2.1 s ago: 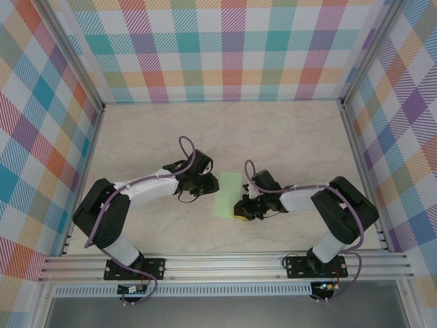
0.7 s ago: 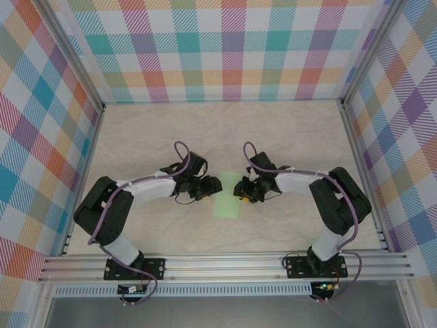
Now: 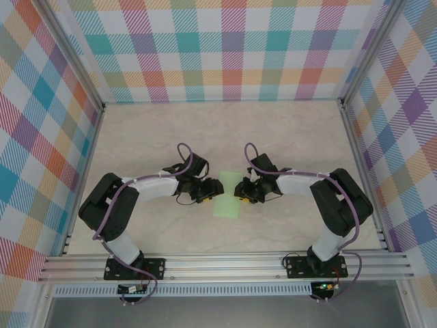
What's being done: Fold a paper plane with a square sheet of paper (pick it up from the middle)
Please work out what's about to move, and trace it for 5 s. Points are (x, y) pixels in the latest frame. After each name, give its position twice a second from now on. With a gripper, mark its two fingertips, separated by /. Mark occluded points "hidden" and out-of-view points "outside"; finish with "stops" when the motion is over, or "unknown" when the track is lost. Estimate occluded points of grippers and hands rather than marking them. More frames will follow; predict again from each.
robot's left gripper: (211, 197)/(222, 193) (212, 199)/(222, 195) (215, 201)/(224, 198) (216, 202)/(225, 199) (220, 200)/(230, 197) (225, 194)/(234, 190) (226, 193)/(230, 191) stops
robot's right gripper: (235, 196)/(240, 198) (236, 196)/(241, 199) (237, 197)/(241, 199) (237, 196)/(241, 199) (237, 196)/(241, 199) (236, 196)/(241, 198) (236, 192)/(242, 196) (228, 209)/(241, 207) (212, 217)/(227, 208) (219, 212)/(228, 207) (222, 209)/(227, 206)

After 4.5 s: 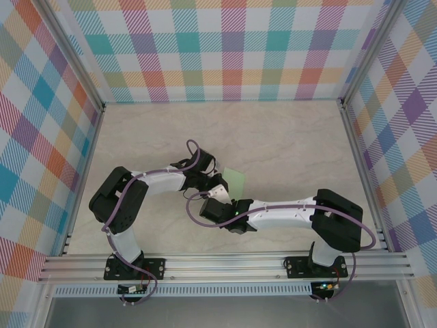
robot's left gripper: (226, 193)/(228, 192) (226, 193)/(228, 192) (218, 193)/(225, 190) (204, 190)/(214, 186) (204, 194)/(213, 191) (207, 194)/(216, 190) (208, 193)/(217, 190) (209, 194)/(216, 191) (210, 196)/(217, 193) (213, 195)/(219, 192) (220, 193)/(220, 193)
robot's right gripper: (220, 212)/(228, 207) (222, 209)/(227, 206) (228, 208)/(230, 207) (234, 202)/(236, 202) (238, 202)/(240, 201) stops

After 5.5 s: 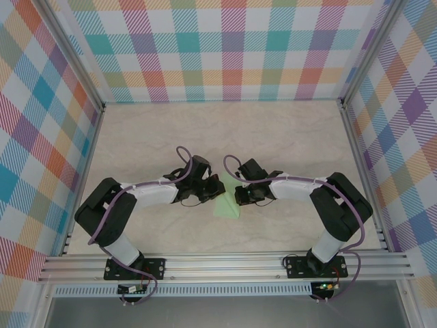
robot's right gripper: (238, 199)/(240, 199) (238, 199)/(240, 199) (238, 199)/(240, 199) (238, 199)/(240, 199) (236, 196)/(241, 195) (231, 210)/(233, 210) (232, 212)/(234, 212) (233, 214)/(235, 215) (232, 212)/(232, 212) (234, 217)/(234, 217) (232, 211)/(232, 211)

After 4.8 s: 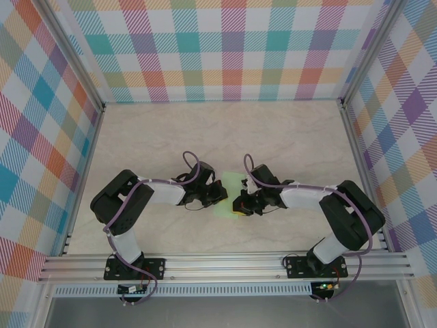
robot's left gripper: (227, 198)/(227, 198) (227, 198)/(227, 198) (227, 198)/(227, 198) (227, 198)/(227, 198) (227, 198)/(227, 198) (226, 196)/(226, 196) (232, 201)/(232, 201) (231, 204)/(231, 204) (227, 201)/(227, 201) (223, 197)/(223, 197) (219, 193)/(219, 193)
robot's right gripper: (232, 211)/(233, 211) (232, 214)/(233, 214) (234, 216)/(235, 217) (237, 220)/(238, 220) (232, 208)/(233, 208) (234, 213)/(234, 214) stops

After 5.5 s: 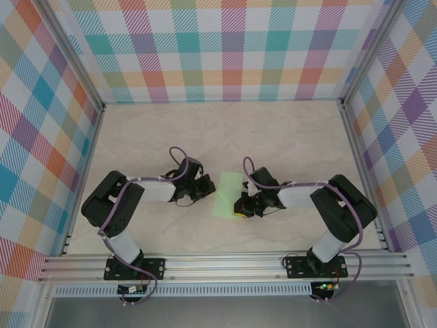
robot's left gripper: (214, 189)/(214, 189) (218, 185)/(218, 185) (222, 197)/(222, 197) stops
robot's right gripper: (234, 213)/(234, 213) (234, 213)/(234, 213) (234, 213)/(234, 213) (225, 202)/(226, 202) (224, 206)/(225, 206) (229, 211)/(229, 212) (233, 216)/(234, 216) (236, 219)/(237, 219) (237, 206)/(242, 209) (236, 206)/(240, 209) (233, 202)/(236, 204)

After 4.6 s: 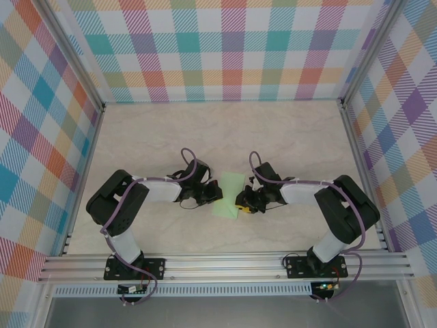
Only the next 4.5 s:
light green folded paper: (229, 195) (237, 190) (246, 184) (254, 180) (261, 182) (268, 184) (255, 192) (246, 195) stops
robot's left gripper: (222, 197)/(222, 197) (221, 196)/(222, 196) (204, 183)/(220, 177) (178, 189)/(199, 182) (158, 195)/(179, 186) (158, 195)/(179, 185) (155, 194)/(176, 184) (160, 193)/(181, 182) (183, 188)/(202, 179) (198, 182)/(215, 175)
robot's right gripper: (236, 206)/(239, 208) (233, 202)/(235, 203) (238, 200)/(238, 201) (256, 187)/(258, 188) (267, 193)/(268, 193) (268, 191)/(269, 191) (251, 196)/(253, 195) (226, 202)/(236, 200) (239, 203)/(240, 204) (234, 202)/(235, 203)

